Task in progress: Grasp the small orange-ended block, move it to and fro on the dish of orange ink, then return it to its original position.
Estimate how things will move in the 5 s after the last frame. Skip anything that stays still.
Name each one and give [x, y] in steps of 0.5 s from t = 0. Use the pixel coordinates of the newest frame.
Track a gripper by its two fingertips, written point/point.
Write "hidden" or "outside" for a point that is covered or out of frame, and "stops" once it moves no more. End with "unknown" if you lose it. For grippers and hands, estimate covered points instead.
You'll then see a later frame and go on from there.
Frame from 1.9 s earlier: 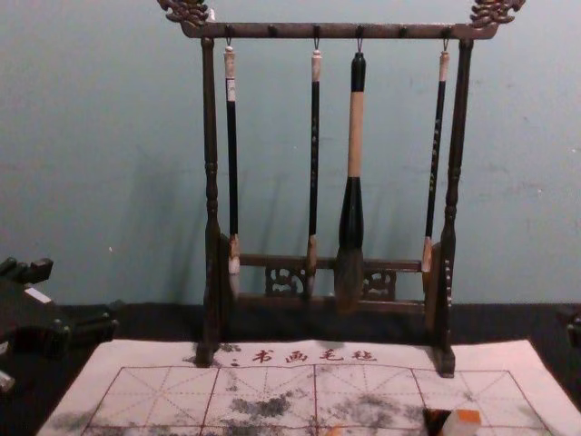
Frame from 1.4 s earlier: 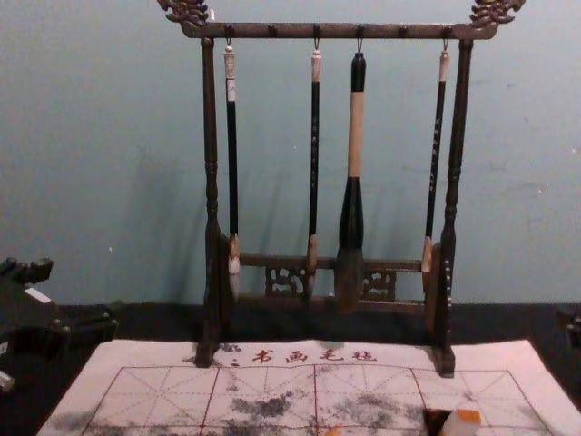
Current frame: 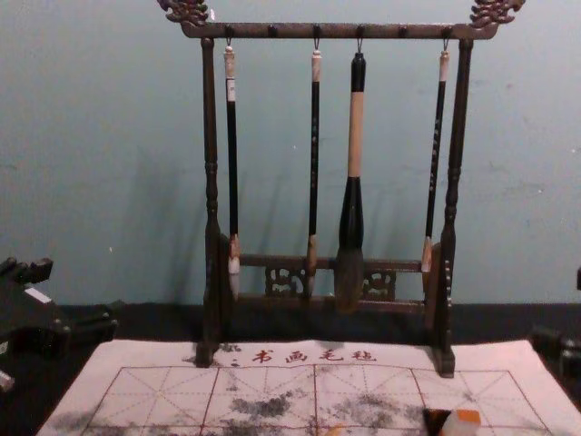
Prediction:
small orange-ended block: [458, 433] [458, 433] [458, 433] [458, 433] [458, 433] [458, 433] [458, 433] [457, 433] [456, 432] [454, 414] [454, 365]
robot's right gripper: [538, 334]/[579, 276] [517, 433]/[539, 349] outside/[489, 365] outside/[453, 369] outside/[461, 372] outside/[463, 379] outside/[461, 381] outside/[459, 398] [460, 423]/[461, 410] [458, 400]/[461, 388] [463, 346]/[466, 336]

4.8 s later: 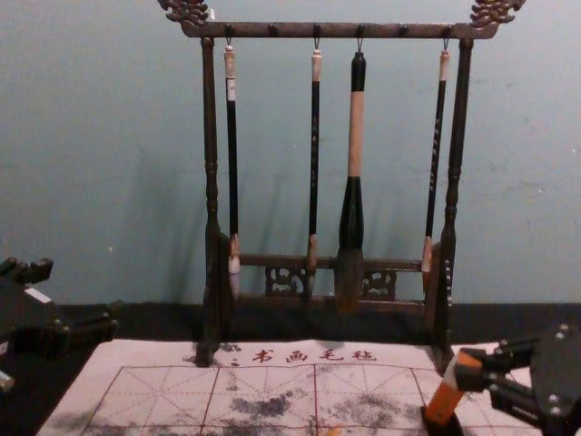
small orange-ended block: [452, 388] [447, 341] [406, 338] [357, 371] [341, 392] [325, 413] [327, 422] [340, 423] [351, 431] [350, 434] [332, 434]
robot's right gripper: [461, 369]/[464, 358] [464, 298]/[469, 290] [403, 303]/[408, 296] [344, 360]/[349, 351] [316, 390]/[321, 381] [313, 401]/[318, 391] [321, 401]/[326, 391] [336, 402]/[341, 392] [349, 417]/[354, 407] [345, 431]/[350, 420] outside/[332, 427]

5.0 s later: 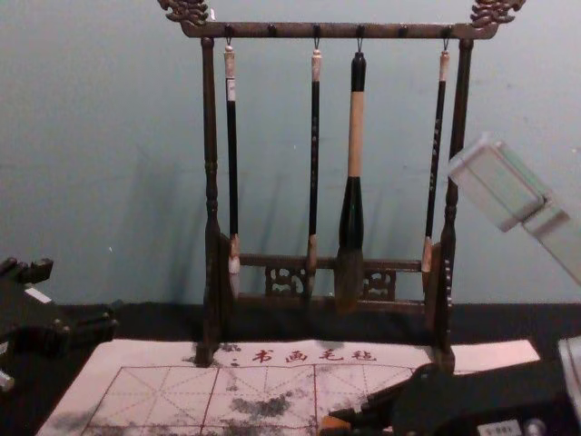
small orange-ended block: [332, 434] [324, 431] [316, 426] [308, 421] [327, 420] [342, 420] [350, 427] [346, 434] [327, 434] [300, 433] [292, 430]
robot's right gripper: outside/[332, 427] [298, 434]/[303, 423] [284, 419]/[290, 410] [305, 402]/[311, 393] [324, 396]/[330, 388] [340, 401]/[346, 393] [350, 414]/[355, 405] [343, 426]/[348, 416] [322, 431]/[327, 421] [292, 421]/[298, 412] [288, 415]/[294, 407]

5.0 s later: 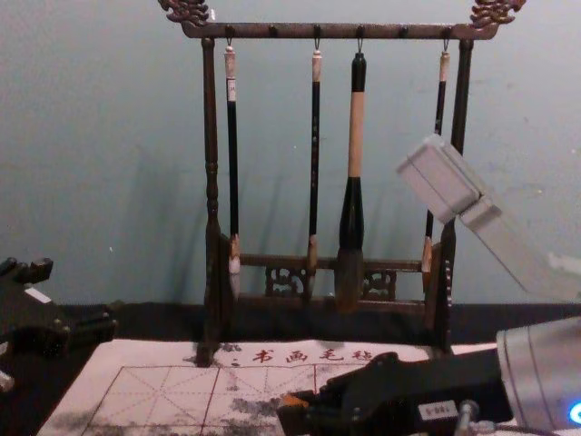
small orange-ended block: [292, 430] [307, 421] [326, 419] [341, 423] [344, 430] [330, 434] [306, 434] [303, 429] [314, 420] [336, 392] [365, 351]
robot's right gripper: [288, 415]/[294, 407] [305, 401]/[311, 392] [325, 397]/[330, 389] [340, 404]/[346, 396] [344, 417]/[349, 408] [327, 428]/[332, 418] [298, 429]/[304, 420] [291, 418]/[297, 409] [311, 399]/[317, 391] [320, 394]/[326, 386] [337, 350]/[343, 342]

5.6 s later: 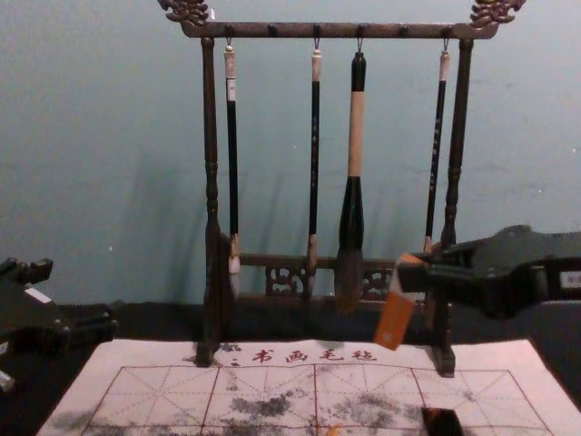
small orange-ended block: [399, 302] [458, 339] [460, 359] [458, 374] [456, 390] [454, 404] [452, 413] [453, 419] [453, 417] [454, 414] [453, 423]
robot's right gripper: [412, 272]/[418, 265] [463, 313]/[469, 306] [462, 331]/[469, 325] [457, 346]/[465, 340] [453, 359]/[461, 352] [453, 383]/[460, 376] [450, 393]/[458, 387] [451, 399]/[459, 393] [445, 401]/[460, 389] [430, 409]/[469, 380] [423, 414]/[478, 372]

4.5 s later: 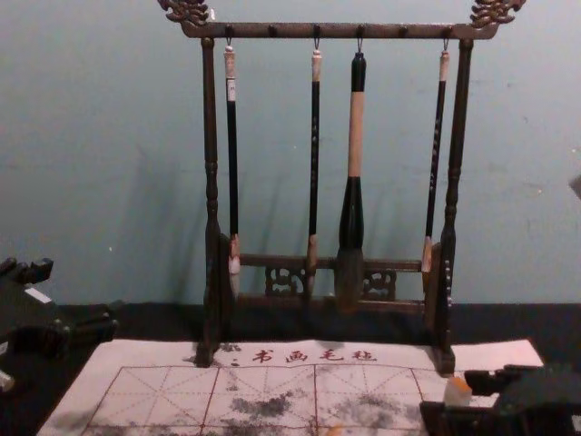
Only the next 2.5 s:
robot's right gripper: [430, 409]/[469, 380] [423, 414]/[478, 372] [443, 283]/[507, 249] [494, 325]/[568, 292] [507, 365]/[579, 333] [506, 363]/[579, 330]

